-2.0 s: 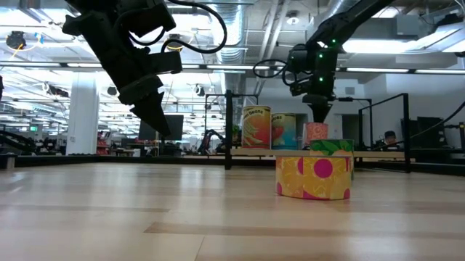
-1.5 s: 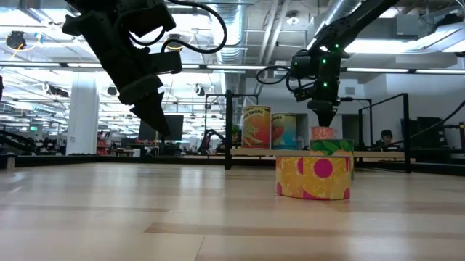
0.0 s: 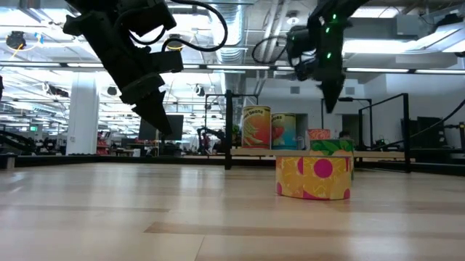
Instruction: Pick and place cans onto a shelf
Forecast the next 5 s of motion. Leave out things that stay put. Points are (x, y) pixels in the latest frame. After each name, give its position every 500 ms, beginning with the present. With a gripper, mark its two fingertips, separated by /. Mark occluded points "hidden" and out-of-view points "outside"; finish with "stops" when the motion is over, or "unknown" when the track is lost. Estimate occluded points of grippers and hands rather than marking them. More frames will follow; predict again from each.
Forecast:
green can: (332, 159) (332, 159) (332, 159) (332, 159) (332, 159) (332, 159) (335, 159) (333, 146) (331, 130) (328, 113) (326, 131)
robot's left gripper: (170, 134)/(170, 134) (199, 114)/(199, 114) (218, 93)/(218, 93) stops
robot's right gripper: (329, 113)/(329, 112) (339, 74)/(337, 76) (351, 115)/(345, 115) (349, 128)/(343, 128) (351, 127)/(341, 127) (350, 127)/(333, 128) (355, 140)/(340, 139) (350, 153)/(339, 152) (343, 143)/(342, 143) (330, 104)/(329, 104) (325, 126)/(324, 126)

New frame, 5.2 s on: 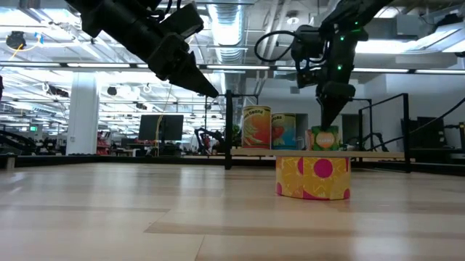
yellow can with pink dots: (313, 178) (313, 178) (313, 178) (313, 178) (313, 178) (313, 178) (313, 178) (313, 178) (313, 178) (325, 175) (336, 172)
robot's left gripper: (217, 95)/(217, 95) (216, 95)/(216, 95) (216, 96)/(216, 96) (216, 96)/(216, 96) (224, 112)/(224, 112) (282, 144)/(282, 144) (324, 163)/(324, 163) (258, 155)/(258, 155) (260, 157)/(260, 157) (303, 135)/(303, 135) (273, 149)/(273, 149)
robot's right gripper: (324, 130)/(323, 130) (325, 129)/(324, 129) (327, 129)/(326, 129) (326, 107)/(325, 109) (422, 120)/(409, 126) outside/(458, 131) outside outside outside outside outside

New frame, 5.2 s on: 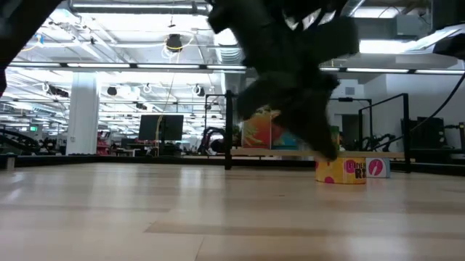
pale blue salmon can: (370, 167) (370, 167) (370, 167) (371, 167) (371, 167) (371, 167) (371, 167) (371, 167) (371, 167) (369, 154) (366, 131)
robot's left gripper: (328, 160)/(327, 160) (342, 157)/(342, 157) (322, 145)/(322, 145) (203, 125)/(203, 125) (190, 136)/(190, 136) (203, 126)/(203, 126) stops
robot's right gripper: outside outside outside (378, 102)/(378, 96) (392, 123)/(389, 118) (384, 100)/(384, 99) (377, 127)/(377, 127) (366, 152)/(365, 150) (370, 164)/(371, 161) (373, 158)/(373, 157) (378, 112)/(378, 112)

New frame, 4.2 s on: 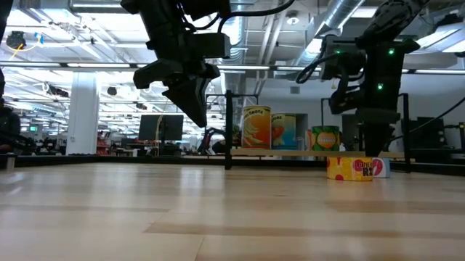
pale blue salmon can: (371, 167) (368, 145) (365, 122) (361, 114) (355, 127) (350, 139) (349, 145) stops
robot's left gripper: (203, 126)/(203, 126) (203, 126)/(203, 126) (203, 126)/(203, 126) (203, 126)/(203, 126) (203, 126)/(203, 126) (204, 126)/(204, 126) (204, 126)/(204, 126) (204, 126)/(204, 126) (202, 127)/(202, 127) (193, 130)/(193, 130) (190, 131)/(190, 131)
robot's right gripper: (372, 164)/(373, 162) (373, 144)/(373, 144) (369, 98)/(369, 98) (359, 104)/(359, 104) (353, 130)/(353, 130) (348, 134)/(348, 133) (345, 133)/(345, 132) (347, 111)/(347, 110) (364, 105)/(362, 106) (368, 146)/(364, 146) (367, 143)/(357, 144)

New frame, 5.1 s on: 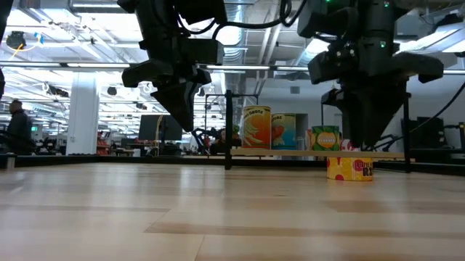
yellow can with pink dots: (349, 169) (349, 169) (357, 151) (372, 106) (375, 120) (364, 138) (361, 142) stops
robot's right gripper: (370, 145)/(357, 146) (376, 169)/(359, 168) (373, 159)/(372, 159) (386, 101)/(386, 101) (373, 114)/(373, 114) (364, 137)/(364, 137) (362, 138)/(362, 137) (358, 138)/(358, 137) (359, 138)/(359, 137) (361, 138)/(361, 137) (355, 128)/(355, 127)

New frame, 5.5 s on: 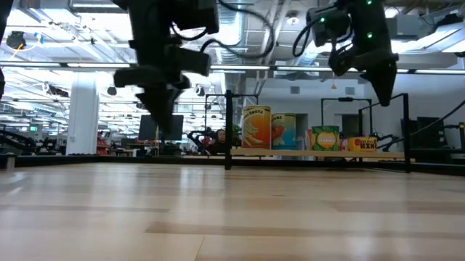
robot's left gripper: (173, 134)/(173, 134) (116, 125)/(116, 125) (128, 61)/(128, 61) (135, 57)/(135, 57) (121, 45)/(121, 45) (118, 41)/(118, 41) (105, 35)/(105, 35) (103, 46)/(103, 46) stops
robot's right gripper: (389, 105)/(389, 104) (377, 25)/(371, 30) (406, 38)/(397, 44) (399, 65)/(392, 70) (402, 41)/(394, 46) (402, 44)/(394, 49) (395, 48)/(389, 53) (381, 65)/(376, 69) stops

